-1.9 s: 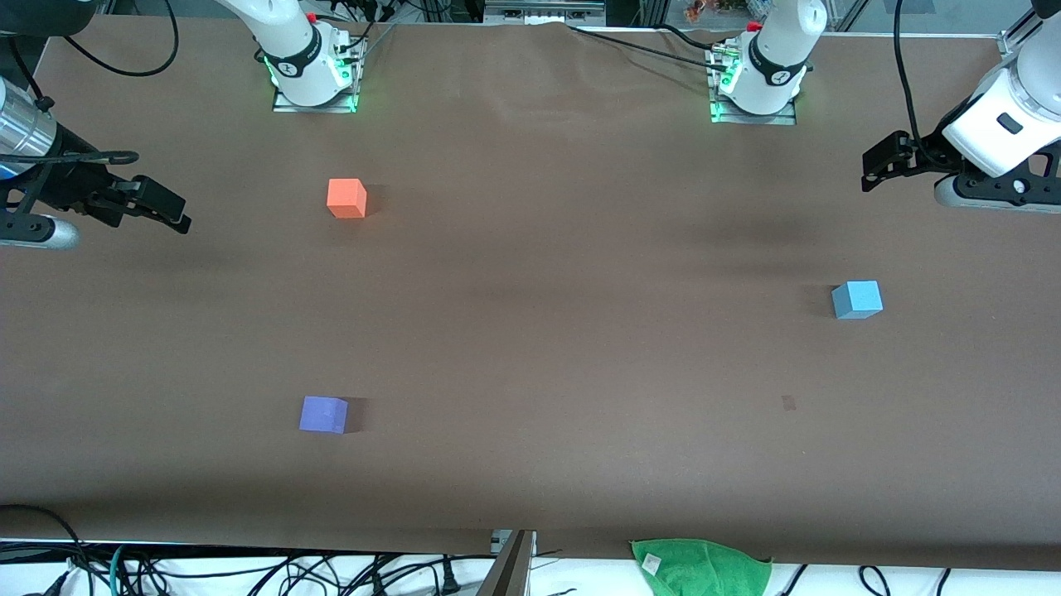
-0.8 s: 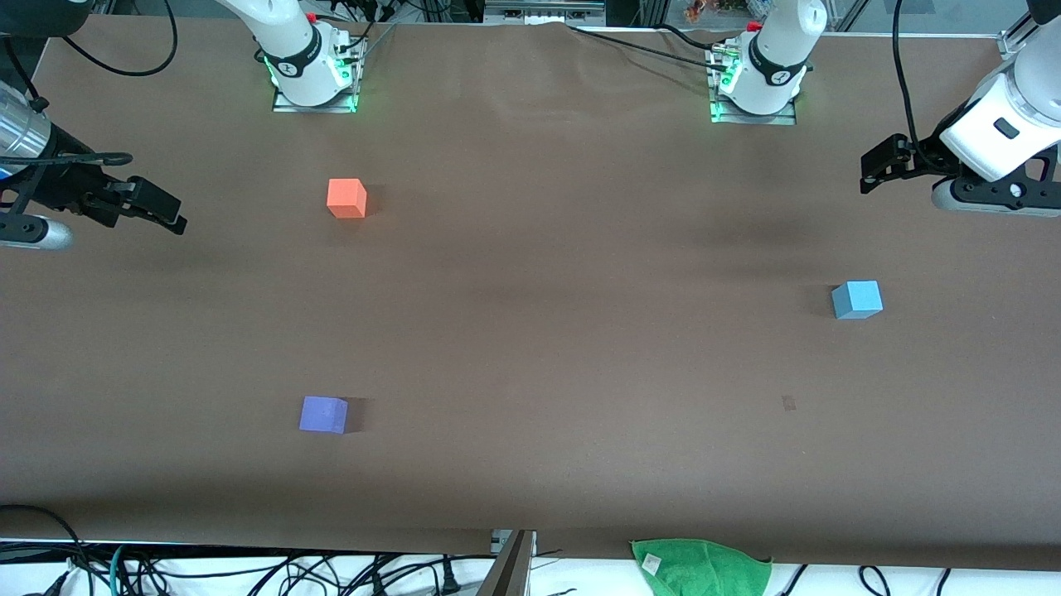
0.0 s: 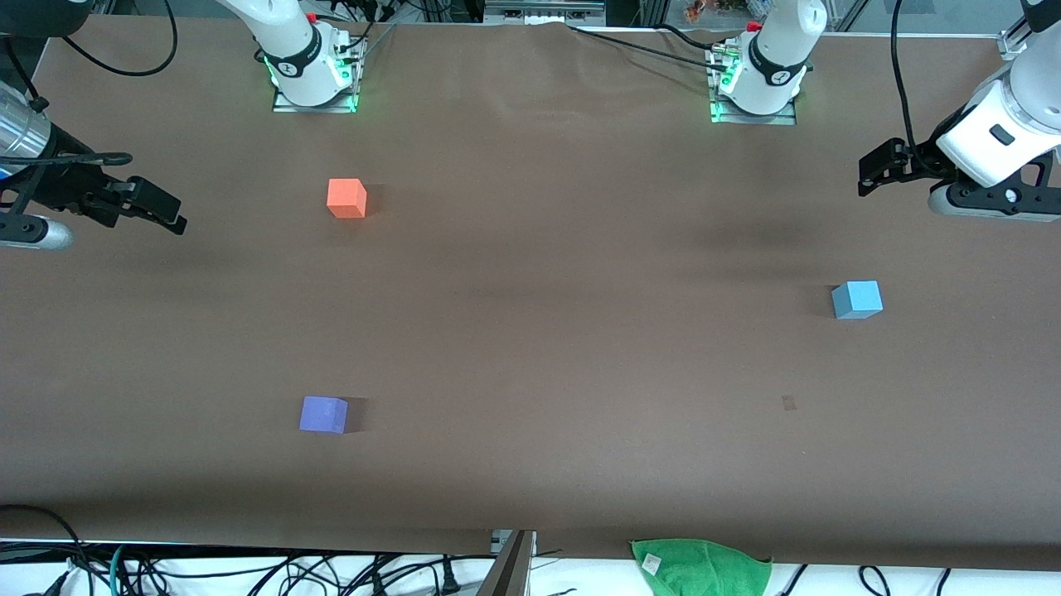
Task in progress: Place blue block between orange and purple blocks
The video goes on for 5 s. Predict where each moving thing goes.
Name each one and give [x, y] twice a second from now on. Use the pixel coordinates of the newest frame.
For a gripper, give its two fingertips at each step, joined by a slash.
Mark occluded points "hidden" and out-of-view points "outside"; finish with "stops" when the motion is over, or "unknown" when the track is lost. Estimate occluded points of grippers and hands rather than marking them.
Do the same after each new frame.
light blue block: [857, 300] [857, 300] [857, 300] [857, 300] [857, 300] [857, 300] [859, 301] [854, 298] [805, 277] [666, 259] hidden
robot's left gripper: [863, 189]/[929, 194] [861, 187]/[927, 192] [867, 215]/[931, 216] [890, 271]/[945, 269] [861, 294]/[907, 294] [840, 298]/[884, 300] [840, 298]/[868, 300] [853, 295]/[881, 298] [795, 269]/[825, 275] [659, 254]/[689, 259] [560, 254]/[587, 257]

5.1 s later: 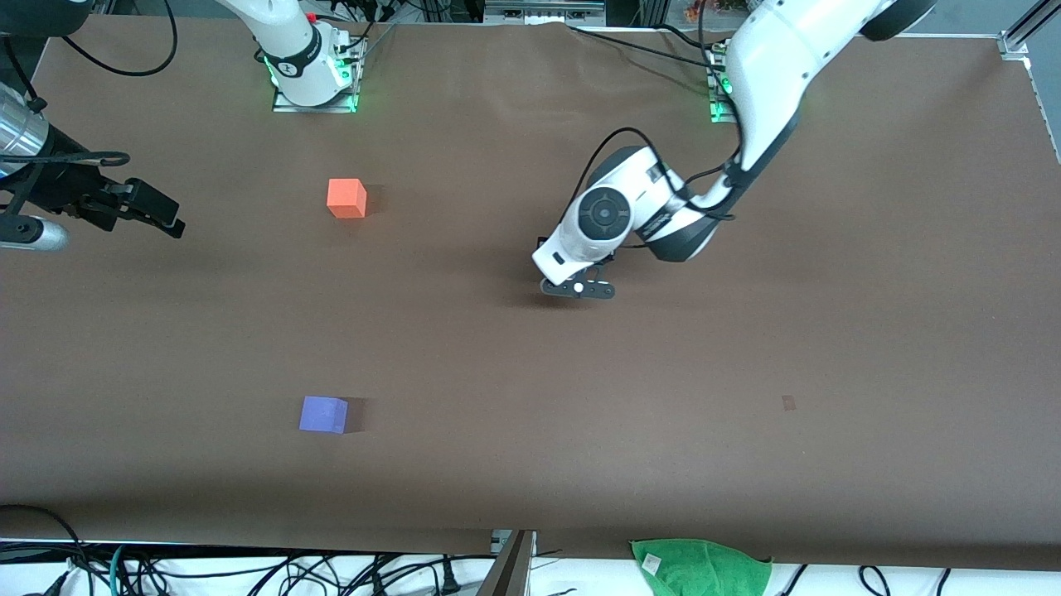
robot's left gripper: [556, 255]/[582, 258] [546, 262]/[576, 263] [543, 252]/[587, 254] [596, 207]/[651, 203] [739, 203]/[806, 203] [823, 228]/[888, 243] [887, 219]/[954, 228] [873, 214]/[938, 222] [885, 215]/[951, 222] [879, 215]/[945, 222] [867, 213]/[933, 222]
robot's right gripper: [116, 225]/[178, 232] [121, 239]/[182, 245] [161, 250]/[220, 255] [188, 253]/[248, 255] [248, 270]/[306, 267] [388, 278]/[439, 285] [510, 266]/[557, 271] [547, 261]/[591, 263] [541, 269]/[585, 270] [547, 275]/[582, 275] [541, 282]/[565, 283]

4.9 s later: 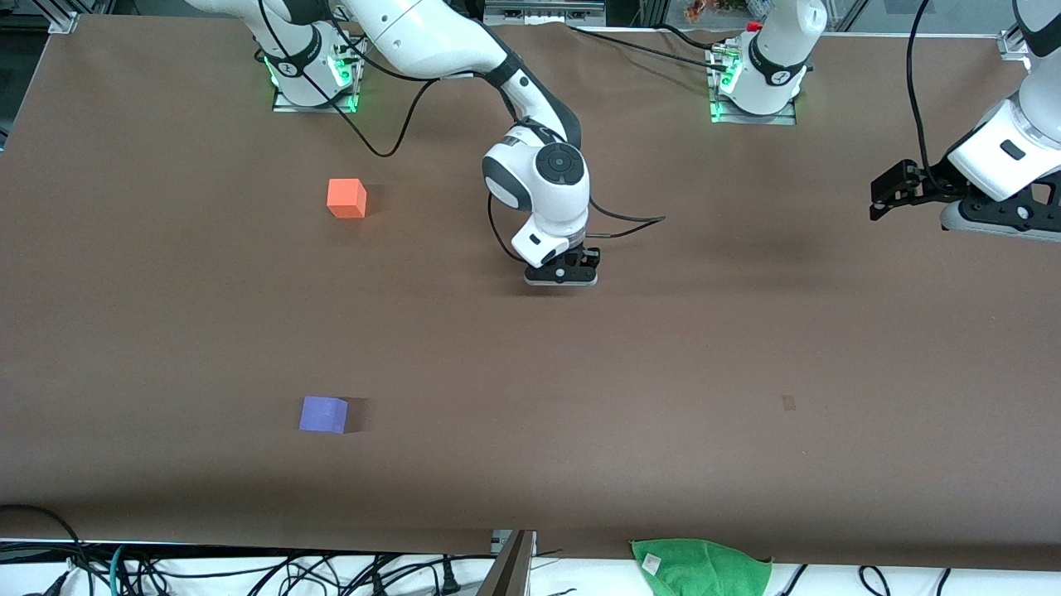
light blue block: hidden hidden [376, 318] [350, 310] [338, 305] stops
robot's right gripper: [550, 278]/[574, 279] [484, 305]/[510, 306] [364, 334]/[391, 334] [316, 323]/[340, 325] [323, 317]/[347, 319] [328, 315]/[351, 318] [325, 315]/[355, 318] [316, 321]/[359, 325] [283, 318]/[331, 322] [214, 248]/[269, 251] [176, 208]/[237, 206]

